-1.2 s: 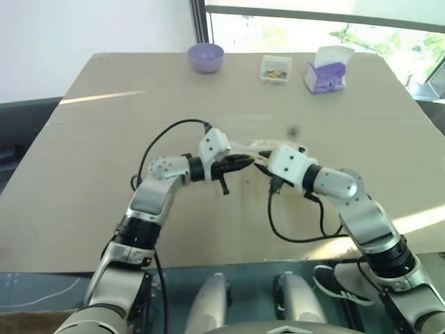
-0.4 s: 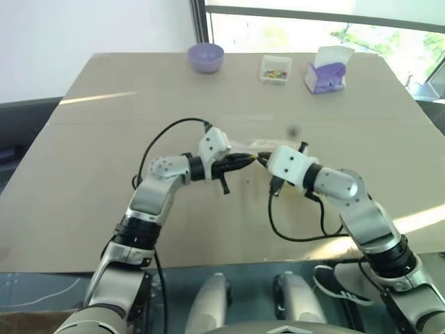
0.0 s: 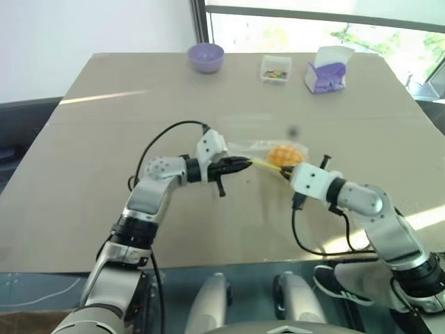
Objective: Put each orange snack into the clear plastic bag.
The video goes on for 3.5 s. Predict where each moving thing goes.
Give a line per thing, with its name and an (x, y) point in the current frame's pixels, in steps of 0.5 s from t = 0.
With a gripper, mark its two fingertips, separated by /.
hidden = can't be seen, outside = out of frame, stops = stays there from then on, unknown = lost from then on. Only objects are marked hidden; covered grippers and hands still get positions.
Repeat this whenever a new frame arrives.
clear plastic bag with yellow zipper: (271, 157) (272, 157) (272, 156) (272, 156) (280, 150) (289, 134) (277, 162) (274, 167)
round orange snack bun: (286, 160) (287, 160) (284, 159) (284, 159) (292, 155) (301, 138) (294, 159) (289, 161)
left gripper: (250, 160)/(252, 163) (250, 159)/(252, 162) (245, 154)/(247, 158) (245, 153)/(247, 157) (248, 133)/(250, 136) (252, 107)/(255, 110) (245, 177)/(246, 181) (213, 168)/(225, 195)
right gripper: (281, 168)/(280, 172) (302, 173)/(300, 177) (309, 174)/(302, 187) (307, 178)/(303, 185) (320, 149)/(317, 153) (335, 115)/(333, 119) (315, 182)/(314, 186) (353, 181)/(330, 205)

